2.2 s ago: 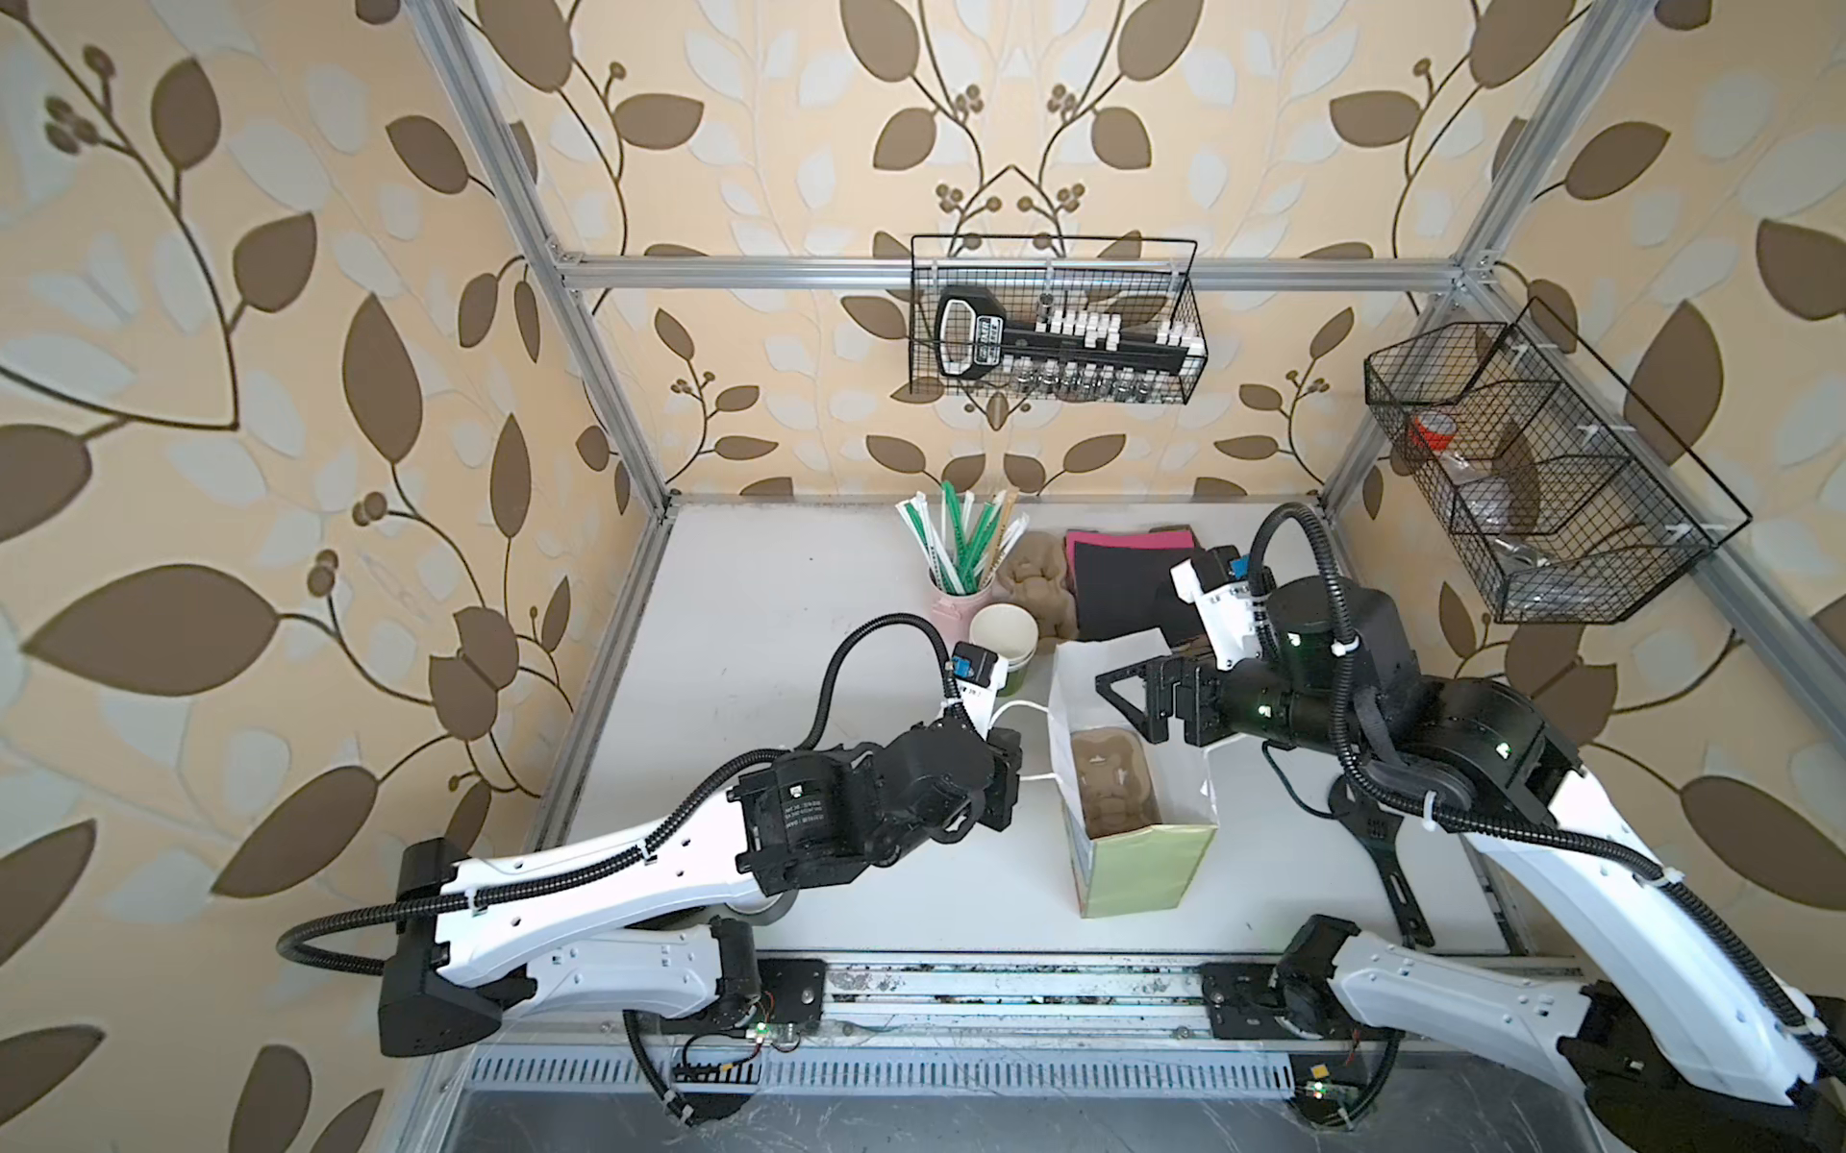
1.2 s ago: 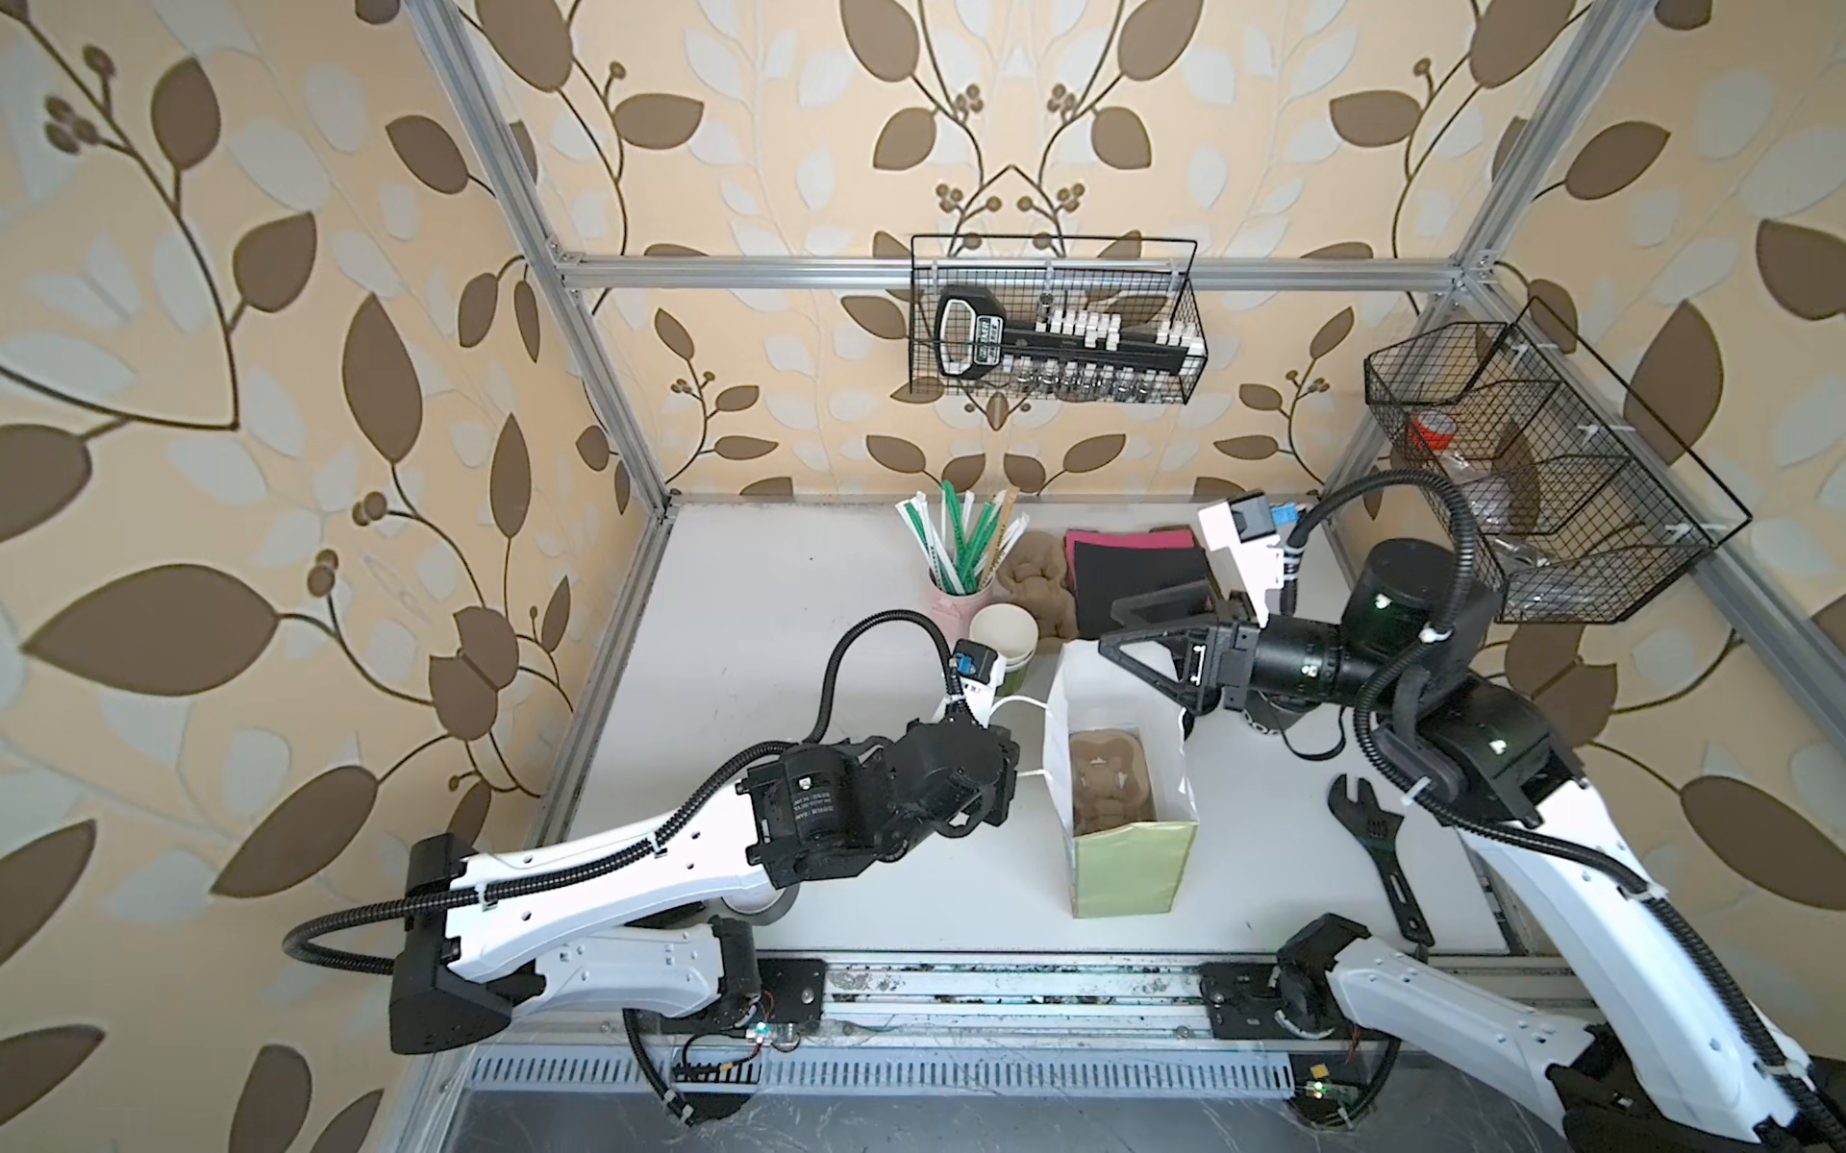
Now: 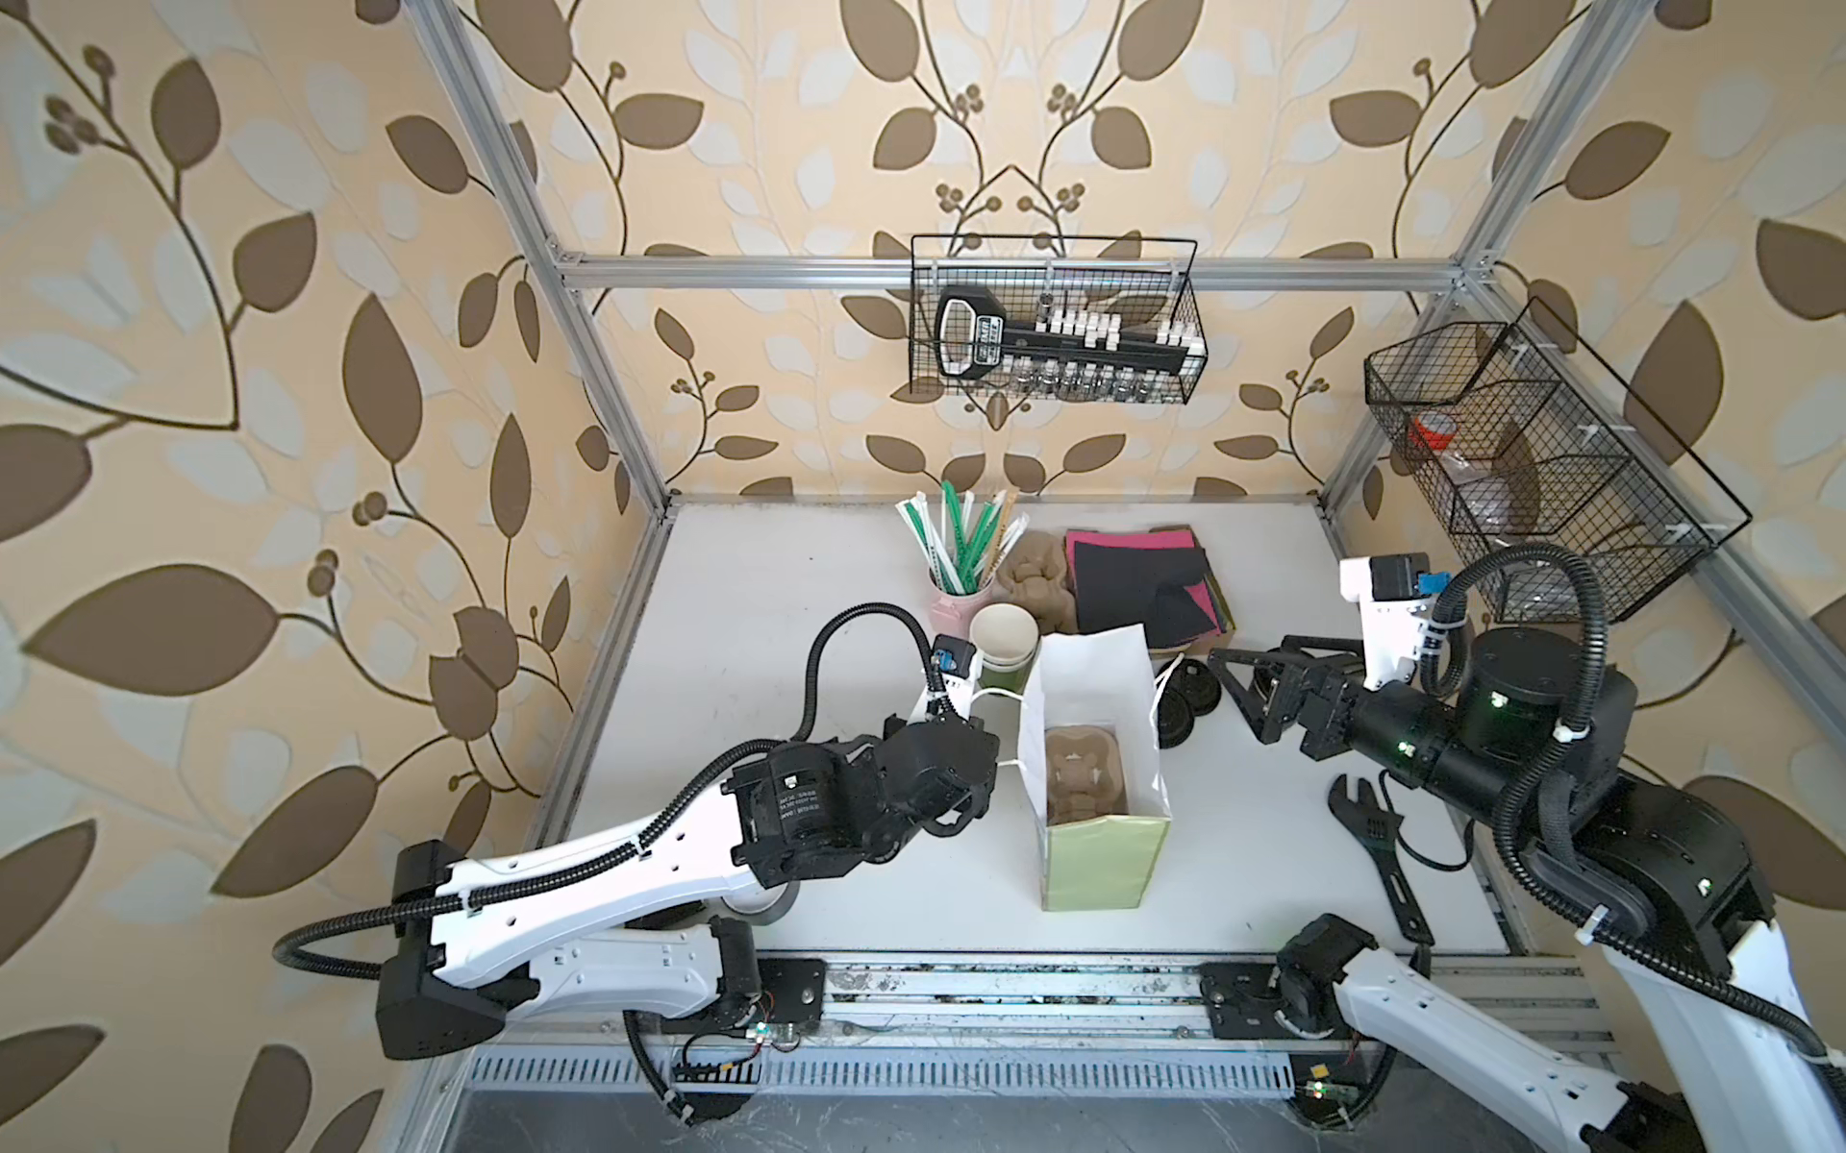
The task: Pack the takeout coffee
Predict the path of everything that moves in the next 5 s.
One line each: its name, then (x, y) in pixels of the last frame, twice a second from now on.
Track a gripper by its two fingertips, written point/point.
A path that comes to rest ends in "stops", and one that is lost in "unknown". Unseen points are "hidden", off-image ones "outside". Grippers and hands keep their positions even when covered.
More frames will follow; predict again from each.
paper gift bag: (1096, 775) (1108, 778) (1083, 775) (1054, 767) (1071, 762) stops
robot's left gripper: (977, 724)/(979, 724) (957, 690)/(1002, 702) (924, 746)/(976, 754) (893, 810)/(944, 814) (937, 746)/(992, 754) (942, 706)/(1025, 724) (931, 649)/(1021, 673) (859, 707)/(944, 732) (867, 775)/(946, 792) (886, 799)/(962, 815) (882, 775)/(959, 792)
robot's right gripper: (1210, 654)/(1279, 644) (1204, 658)/(1283, 655) (1212, 665)/(1283, 653) (1228, 657)/(1300, 647) (1210, 654)/(1286, 648) (1184, 671)/(1258, 663) (1201, 655)/(1287, 659) (1274, 638)/(1365, 671) (1279, 657)/(1362, 692) (1276, 661)/(1342, 690) (1274, 657)/(1335, 683)

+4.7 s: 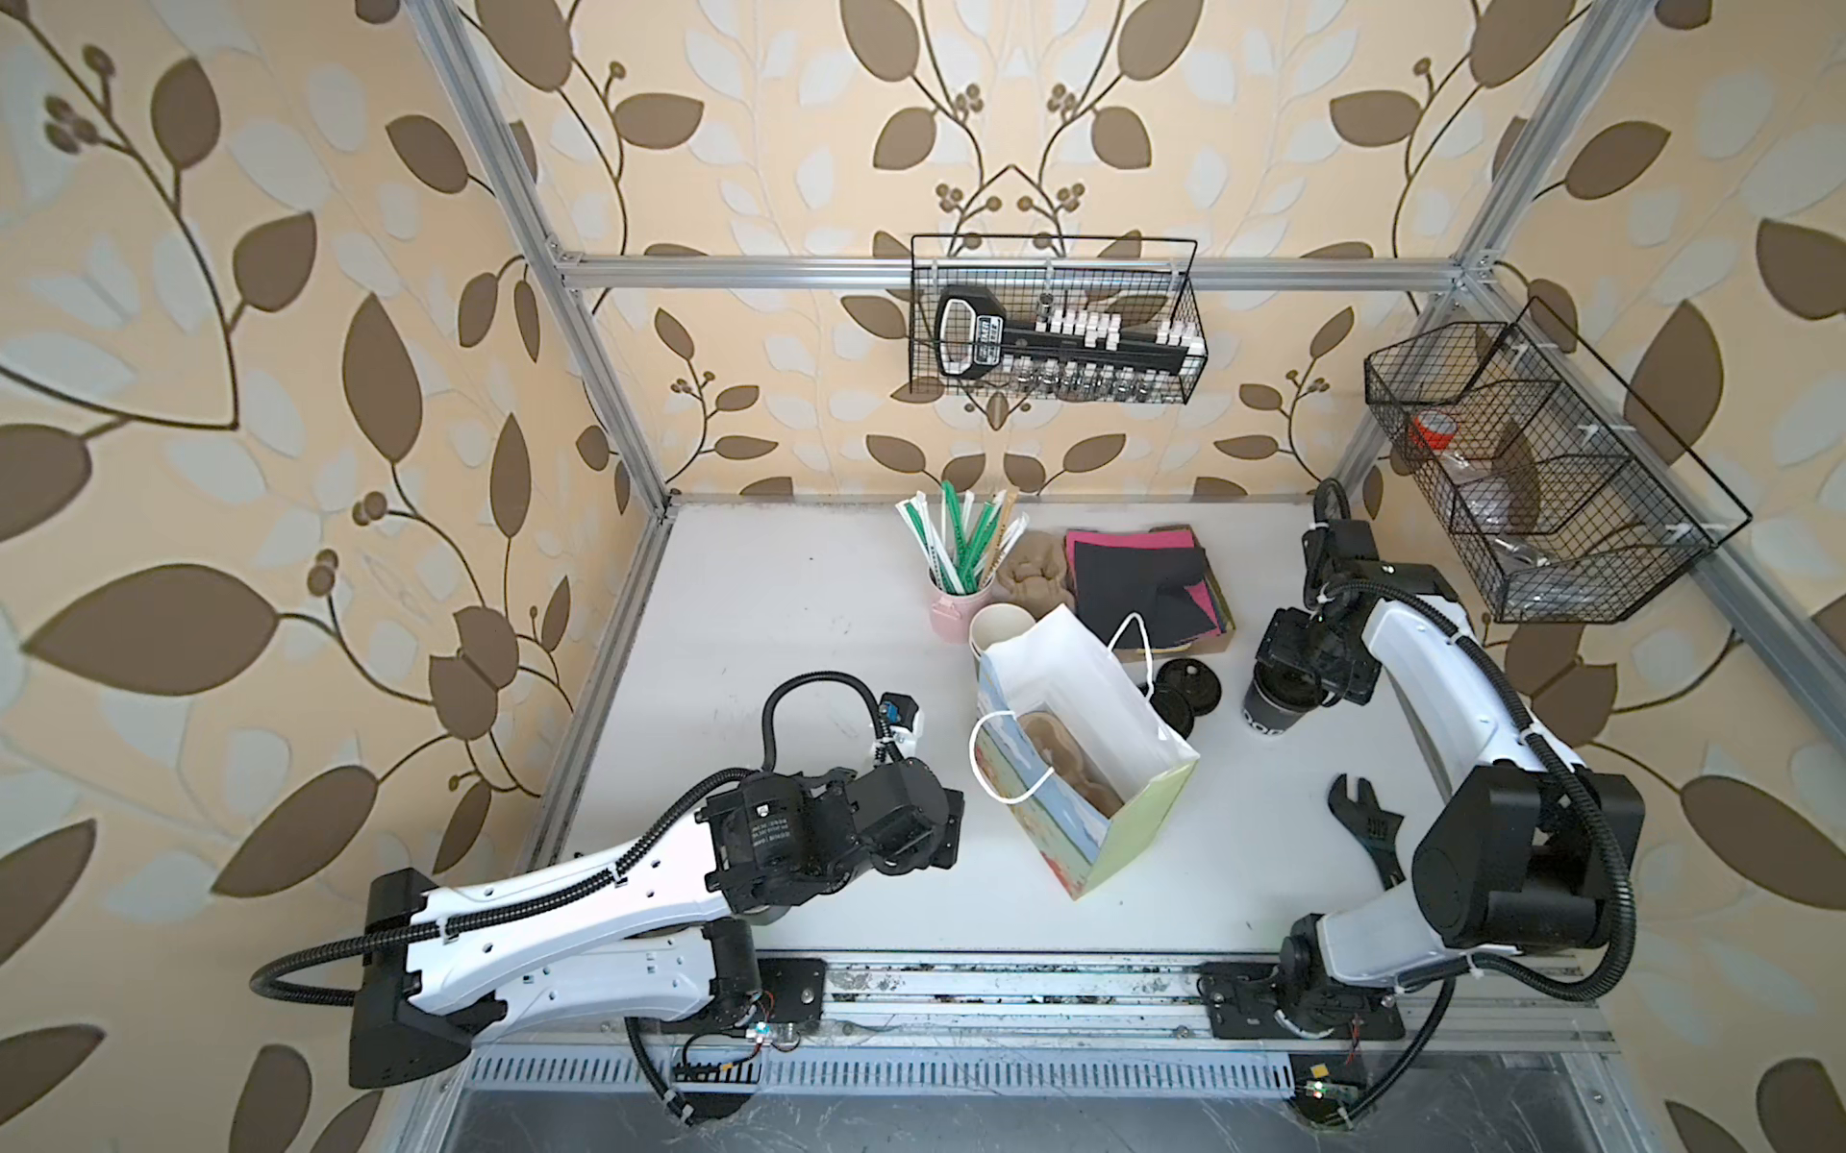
black lidded coffee cup: (1281, 692) (1281, 692) (1281, 692) (1281, 692) (1288, 681) (1299, 660) (1346, 605) (1295, 579) (1193, 595) (1134, 646) (1113, 702)
robot's left gripper: (884, 792)/(960, 808) (881, 773)/(958, 790) (878, 768)/(956, 787) (874, 760)/(953, 778) (866, 731)/(949, 750) (816, 664)/(906, 678) (792, 656)/(883, 666) stops
robot's right gripper: (1274, 661)/(1337, 689) (1270, 654)/(1332, 680) (1263, 659)/(1325, 683) (1264, 659)/(1320, 681) (1270, 663)/(1327, 686) (1299, 645)/(1365, 666) (1364, 598)/(1436, 623) (1328, 567)/(1389, 583) (1230, 591)/(1284, 585) (1128, 648)/(1195, 628) (1093, 699)/(1156, 670)

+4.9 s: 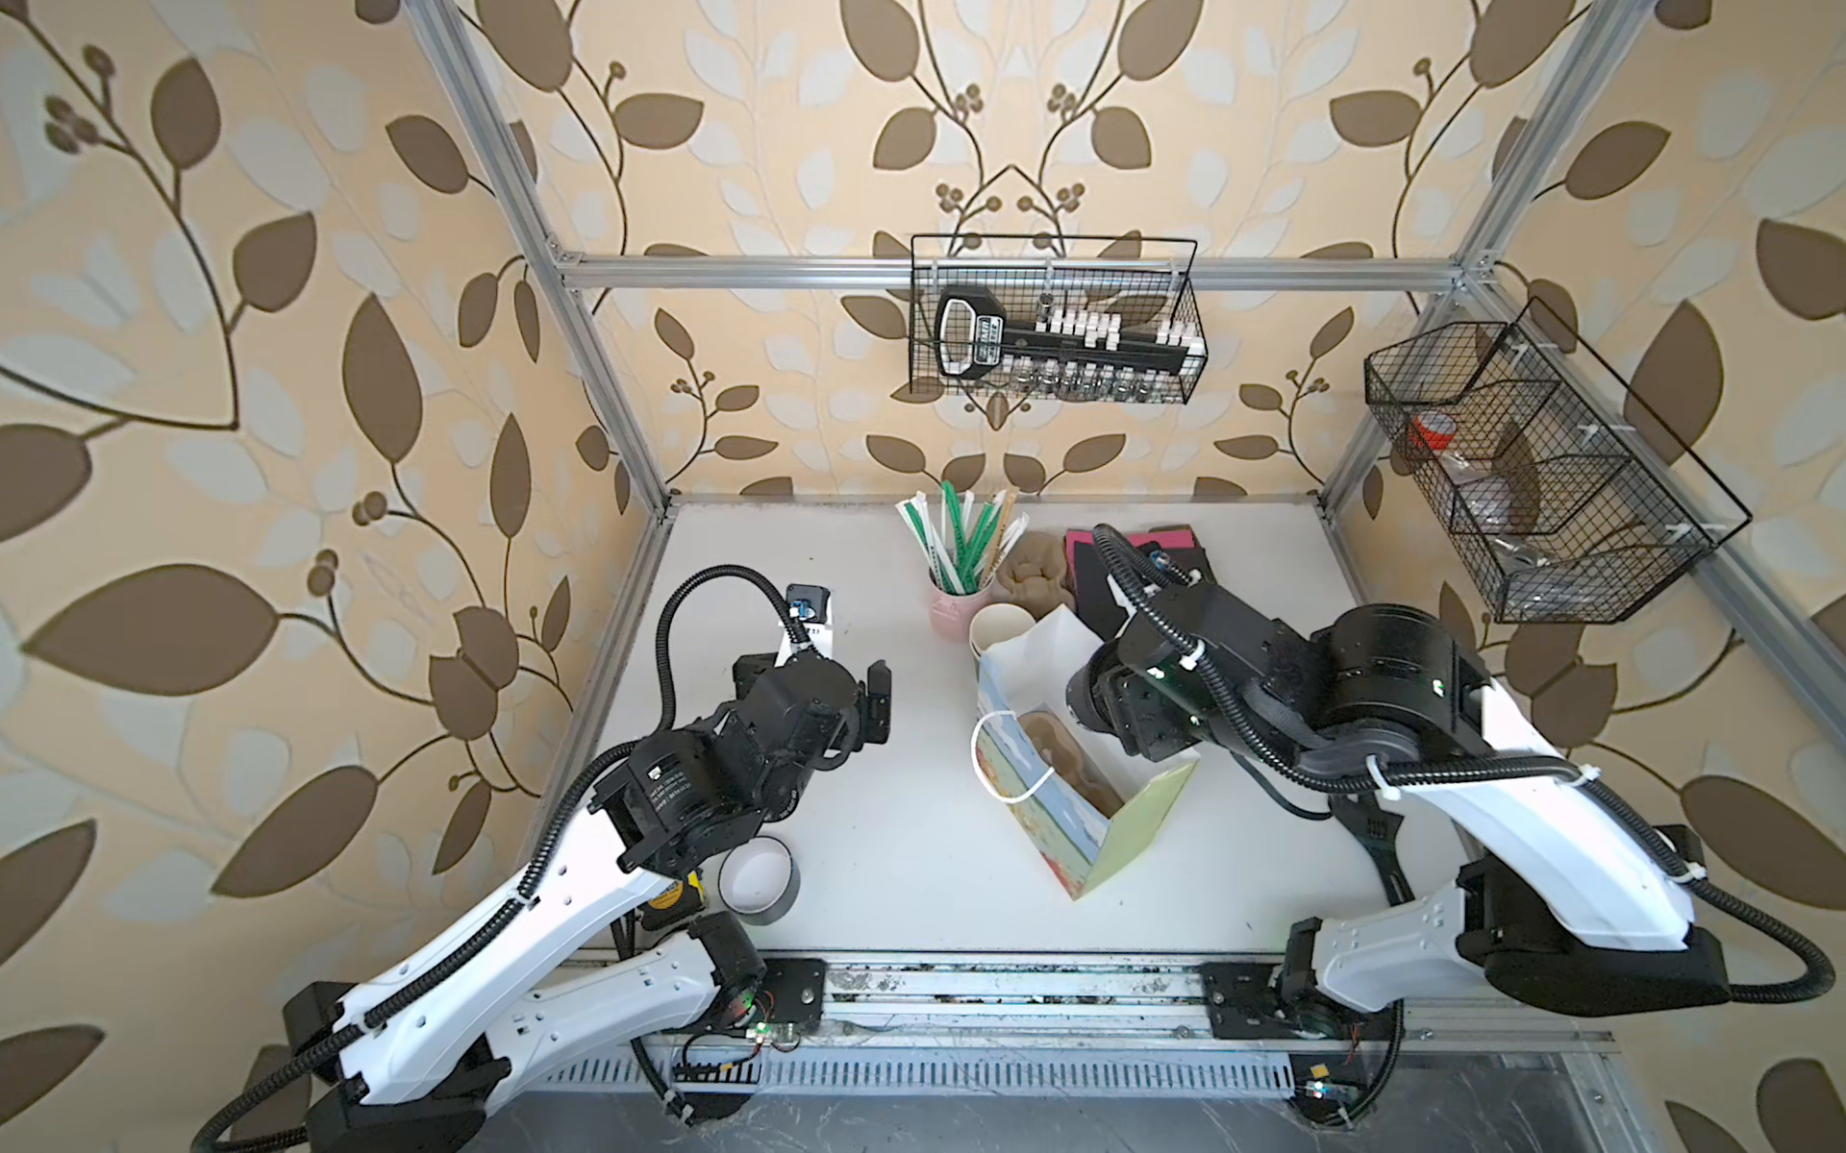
paper gift bag: (1082, 758) (1082, 758) (1082, 758) (1082, 758) (1082, 758) (1082, 758) (1084, 760) (1090, 764) (1093, 764) (1093, 755) (1119, 778)
brown pulp cup carrier: (1070, 775) (1070, 775) (1070, 775) (1070, 775) (1070, 775) (1070, 775) (1072, 776) (1076, 778) (1079, 778) (1082, 770) (1105, 793)
black lidded coffee cup: (1116, 695) (1102, 732) (1099, 747) (1096, 758) (1093, 767) (1096, 773) (1101, 781) (1105, 787) (1111, 787) (1113, 781) (1136, 796)
robot's right gripper: (1101, 693)/(1166, 666) (1076, 732)/(1134, 698) (1079, 749)/(1133, 714) (1077, 764)/(1128, 730) (1071, 777)/(1119, 744) (1073, 789)/(1121, 757) stops

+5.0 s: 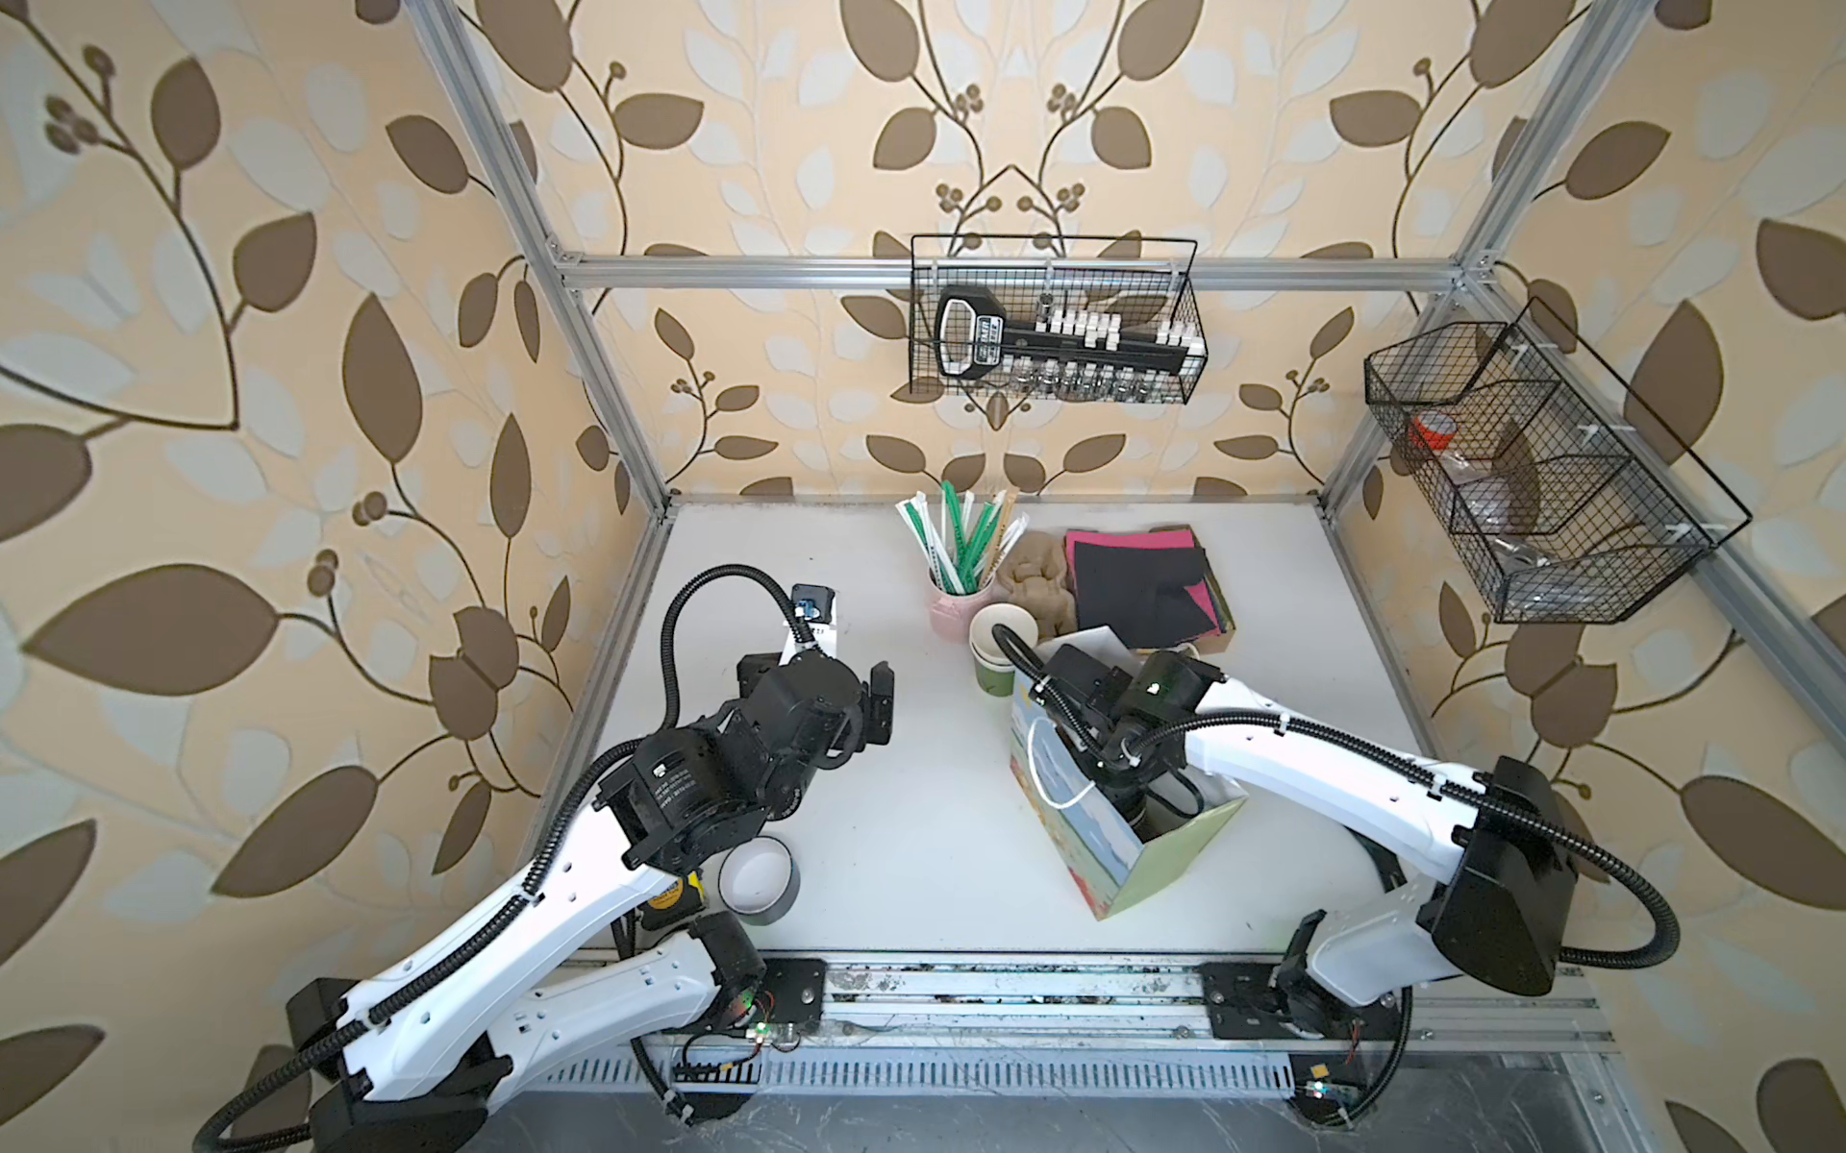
robot's right gripper: (1074, 799)/(1119, 770) (1073, 799)/(1118, 772) (1079, 801)/(1126, 774) (1089, 792)/(1138, 766) (1099, 788)/(1149, 763) (1102, 749)/(1155, 724) (1113, 749)/(1167, 723) (1120, 733)/(1175, 709) (1118, 760)/(1171, 738) (1115, 775)/(1166, 755) (1113, 782)/(1164, 764)

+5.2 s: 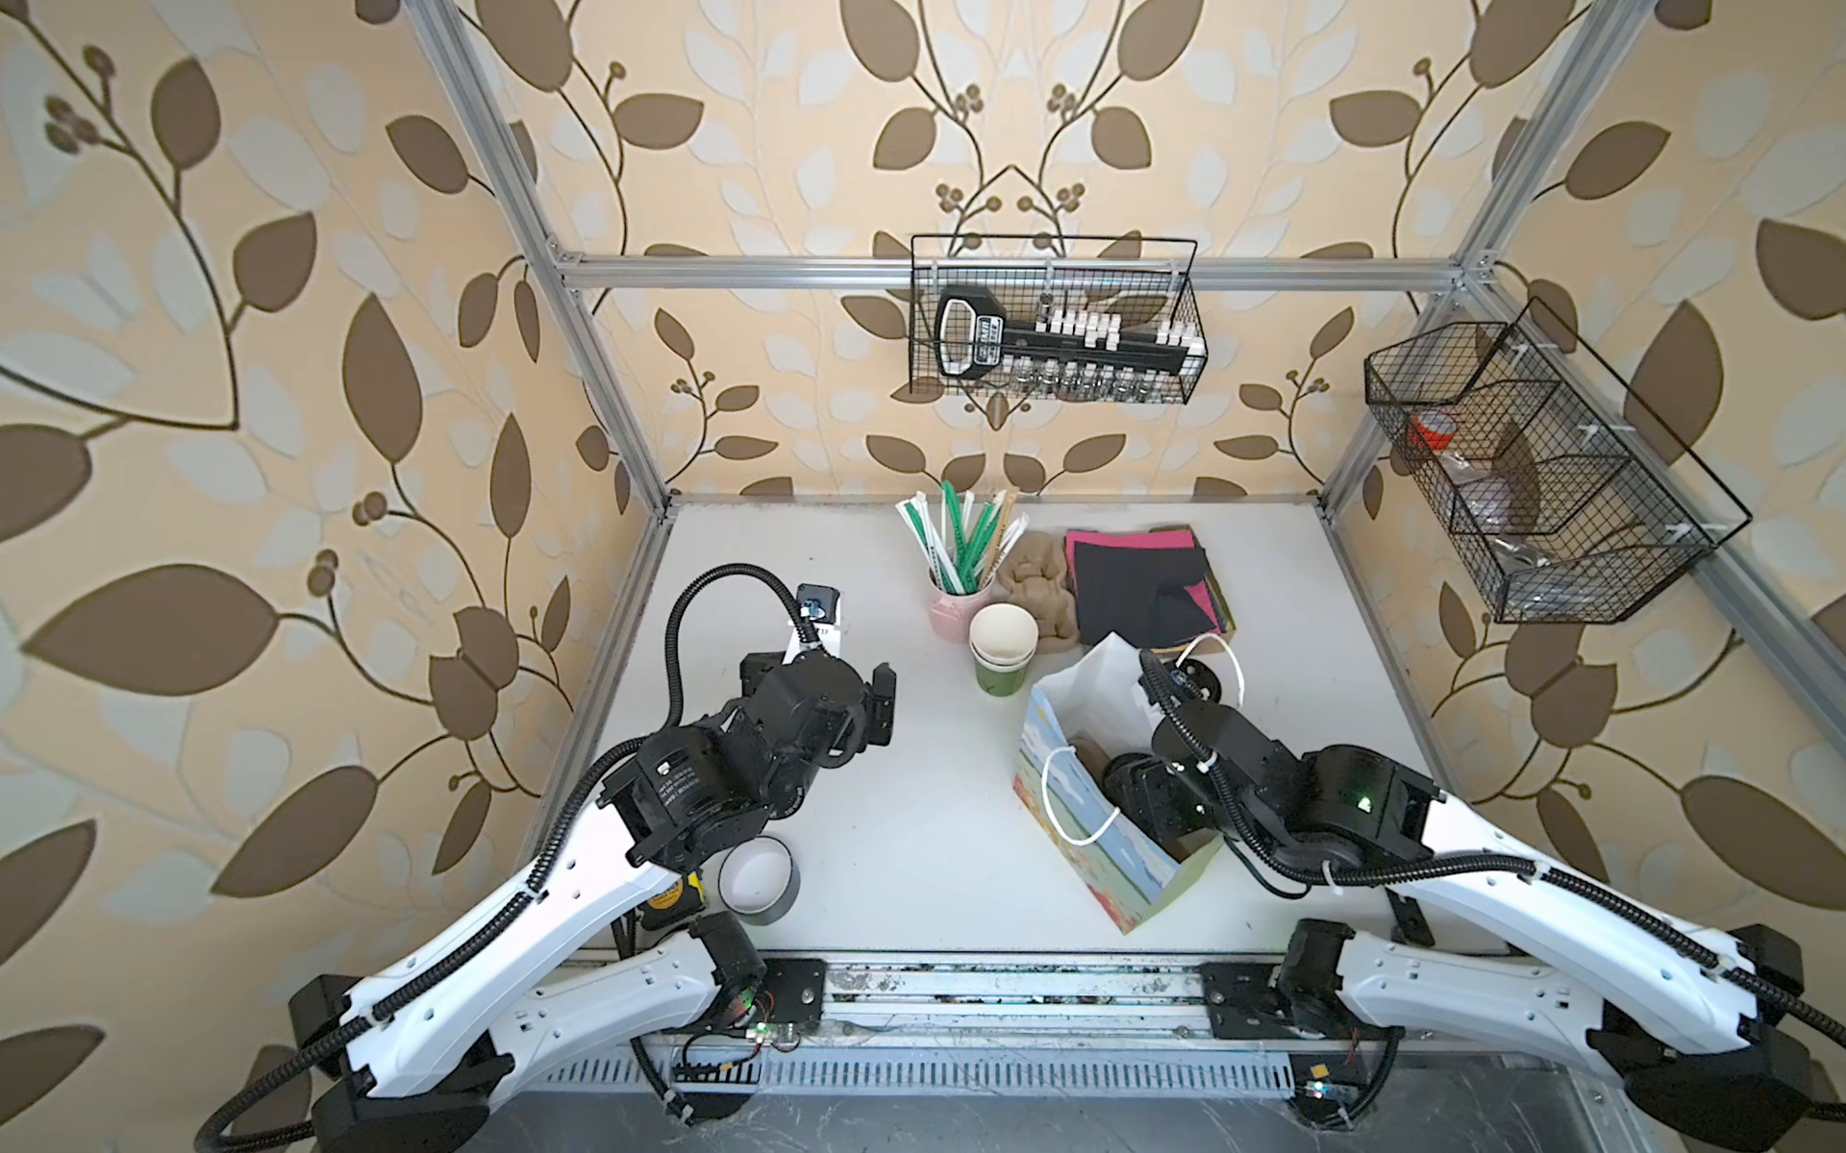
robot's left gripper: (797, 658)/(884, 670) (797, 658)/(884, 670) (797, 658)/(884, 670) (797, 658)/(884, 670) (801, 659)/(888, 672) (820, 660)/(906, 676) (900, 585)/(976, 587) (948, 533)/(1006, 535) (957, 519)/(995, 521) (973, 518)/(994, 519) (983, 517)/(987, 517)
robot's right gripper: (1113, 783)/(1164, 765) (1113, 786)/(1167, 767) (1116, 787)/(1173, 769) (1113, 787)/(1178, 767) (1111, 758)/(1183, 737) (1141, 712)/(1216, 695) (1212, 702)/(1282, 692) (1223, 737)/(1283, 720) (1220, 755)/(1272, 731) (1211, 762)/(1260, 737) (1208, 763)/(1256, 737)

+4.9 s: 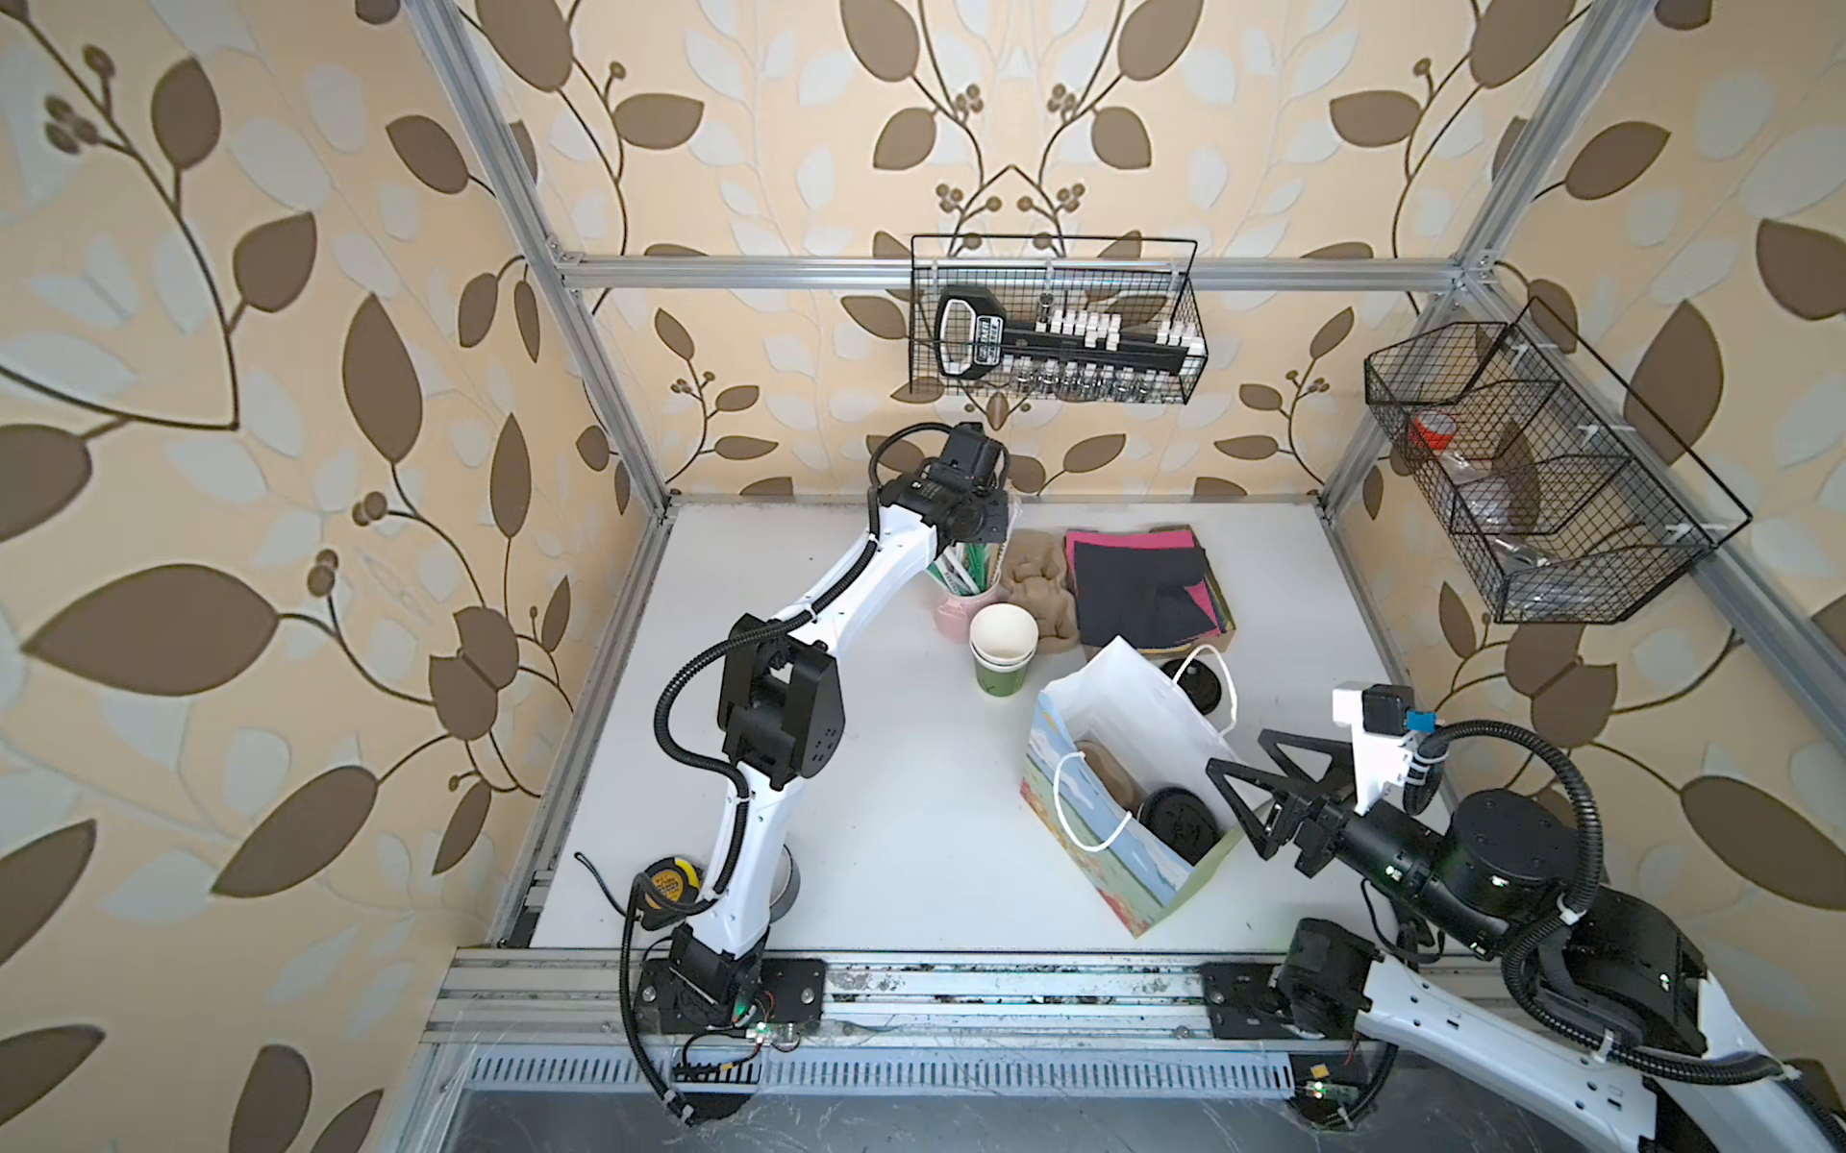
green wrapped straw: (975, 551) (975, 548) (978, 536) (1003, 568) (1028, 599) (1083, 669) (1093, 724) (1102, 735) stops
robot's left gripper: (982, 517)/(987, 517) (982, 517)/(986, 517) (981, 495)/(982, 495) (970, 416)/(971, 416) (1008, 524)/(1009, 525) (1088, 613)/(1089, 614) (1078, 643)/(1124, 666) (971, 608)/(1049, 655) (915, 657)/(988, 706) stops
robot's right gripper: (1208, 764)/(1257, 738) (1200, 766)/(1246, 739) (1189, 763)/(1236, 738) (1174, 734)/(1236, 722) (1224, 619)/(1302, 634) (1235, 558)/(1303, 589) (1179, 570)/(1237, 597) (1141, 558)/(1195, 576) (1135, 589)/(1185, 601) (1140, 599)/(1172, 606) (1156, 600)/(1163, 602)

